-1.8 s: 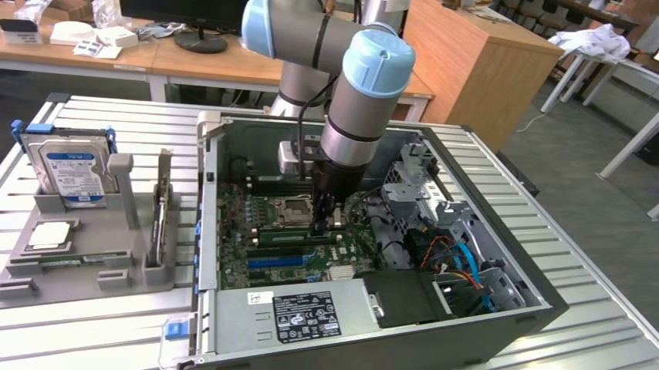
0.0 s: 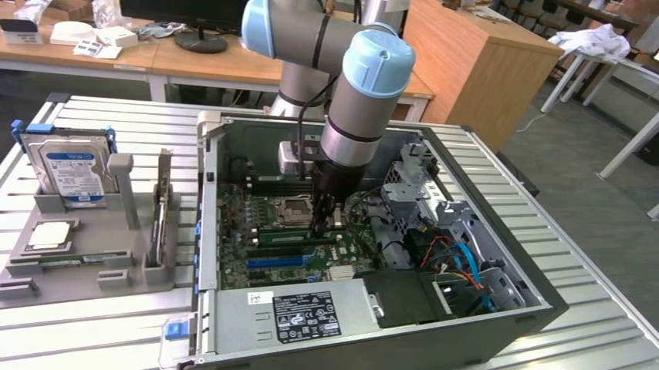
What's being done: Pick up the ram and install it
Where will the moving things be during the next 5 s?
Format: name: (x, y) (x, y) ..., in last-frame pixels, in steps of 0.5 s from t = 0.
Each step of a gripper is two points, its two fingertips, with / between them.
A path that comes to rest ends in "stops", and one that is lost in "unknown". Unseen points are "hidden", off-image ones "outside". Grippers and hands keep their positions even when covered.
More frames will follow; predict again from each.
gripper: (314, 233)/(315, 237) (314, 231)/(315, 238) (314, 229)/(316, 240) (315, 226)/(317, 236) (316, 222)/(318, 232) (317, 218)/(319, 228) (318, 212)/(321, 223) (320, 206)/(323, 217) (322, 199)/(325, 210) (324, 192)/(327, 203) (326, 186)/(329, 196)

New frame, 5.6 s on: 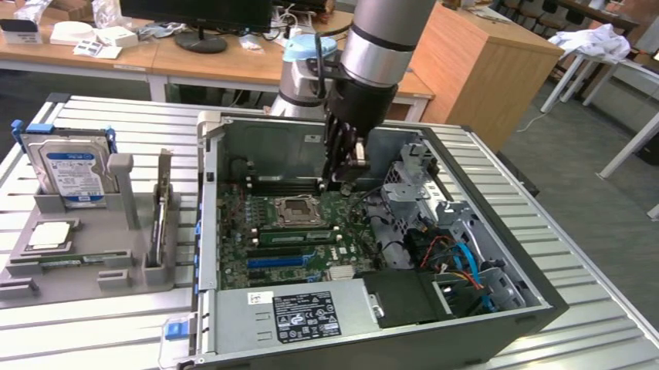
gripper: (328, 179)/(331, 189) (329, 174)/(332, 185) (330, 170)/(333, 181) (330, 170)/(333, 181) (330, 170)/(333, 181) (330, 170)/(333, 180) (332, 175)/(332, 176) (332, 175)/(332, 175) (332, 175)/(332, 175) (337, 175)/(337, 175) (344, 175)/(344, 176)

